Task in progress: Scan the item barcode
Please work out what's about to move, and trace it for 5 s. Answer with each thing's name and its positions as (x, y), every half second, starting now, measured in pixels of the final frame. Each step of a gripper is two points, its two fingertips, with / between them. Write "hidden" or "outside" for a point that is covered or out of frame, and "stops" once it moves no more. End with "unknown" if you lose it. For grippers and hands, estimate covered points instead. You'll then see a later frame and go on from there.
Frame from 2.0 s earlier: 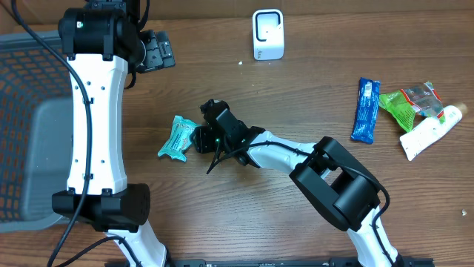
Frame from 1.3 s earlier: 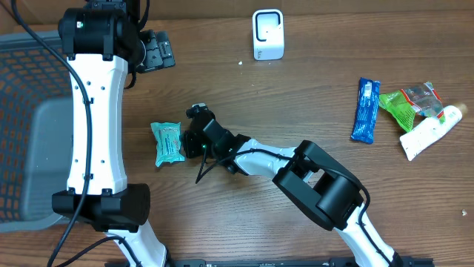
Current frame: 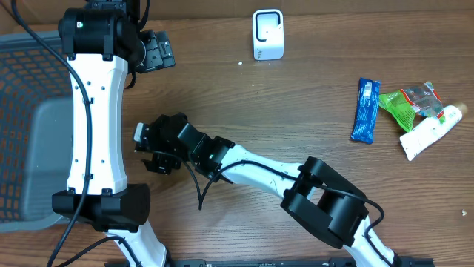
teal snack packet: hidden (163, 145) (167, 136) (165, 127) (165, 127) (165, 129) (183, 127) (228, 121) (266, 115) stops
robot's right gripper: (147, 159)/(155, 126) (157, 166)/(164, 137) (178, 154)/(194, 130) (180, 140)/(200, 116) (156, 132)/(172, 103) (165, 141)/(175, 118) (173, 140)/(180, 128) (228, 128)/(240, 122) (260, 107)/(290, 101) (251, 95)/(282, 89) (240, 122)/(262, 110)

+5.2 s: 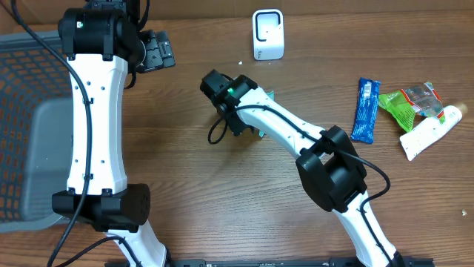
teal snack packet: (263, 114) (257, 113) (250, 112) (252, 105) (263, 108) (271, 110) (273, 108) (276, 111) (281, 114) (284, 107) (288, 101)
robot's right gripper: (247, 123)/(267, 111) (265, 121)/(276, 113) (264, 128)/(270, 124) (248, 106)/(251, 105) (258, 113)/(270, 115) (284, 95)/(303, 95) (267, 95)/(267, 95) (263, 102)/(277, 103) (286, 90)/(307, 100) (275, 129)/(287, 135) (291, 111)/(310, 110)

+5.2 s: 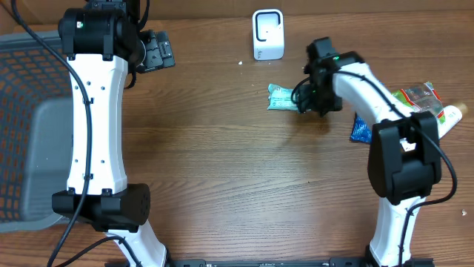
teal snack packet: (290, 98) (290, 98) (289, 98) (287, 95) (291, 86) (299, 59) (307, 35) hidden hidden (285, 4) (283, 6)
robot's right gripper: (300, 109)/(324, 107) (290, 90)/(313, 92) (290, 99)/(307, 101) (294, 99)/(295, 100) (300, 87)/(300, 87) (315, 55)/(315, 55) (322, 39)/(322, 39) outside outside (290, 3)/(290, 3) (286, 4)/(286, 4)

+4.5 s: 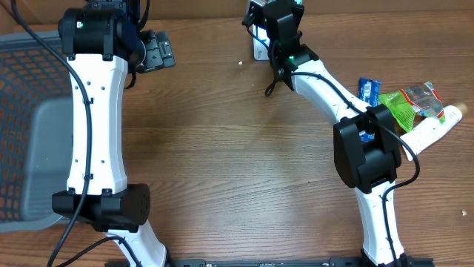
teal snack packet: (285, 4) (283, 6) (282, 10) (281, 13) (279, 20) (325, 50) (384, 85) (387, 131) stops
robot's right gripper: (290, 3)/(290, 3) (286, 4)/(286, 4) (286, 6)/(286, 6) (285, 10)/(285, 10) (284, 17)/(284, 17) (298, 48)/(299, 48) (406, 94)/(406, 94) (396, 102)/(416, 124) (376, 91)/(412, 112) stops

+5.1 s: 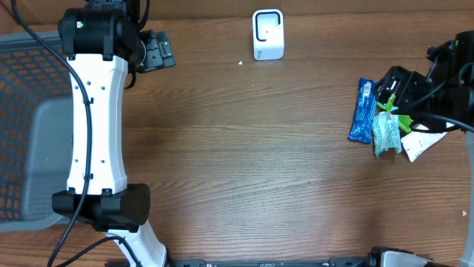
robot's left gripper: (121, 70)/(164, 59) (121, 70)/(164, 59) (121, 70)/(164, 59) (121, 70)/(164, 59) (121, 70)/(164, 59) (121, 70)/(164, 59) (121, 70)/(164, 59) (120, 71)/(163, 60) (114, 63)/(160, 55) (123, 126)/(167, 127) (134, 146)/(177, 152)
robot's right gripper: (373, 91)/(411, 110) (373, 91)/(411, 110) (382, 62)/(422, 78) (355, 86)/(405, 76) (346, 147)/(388, 139) (340, 155)/(380, 146) stops

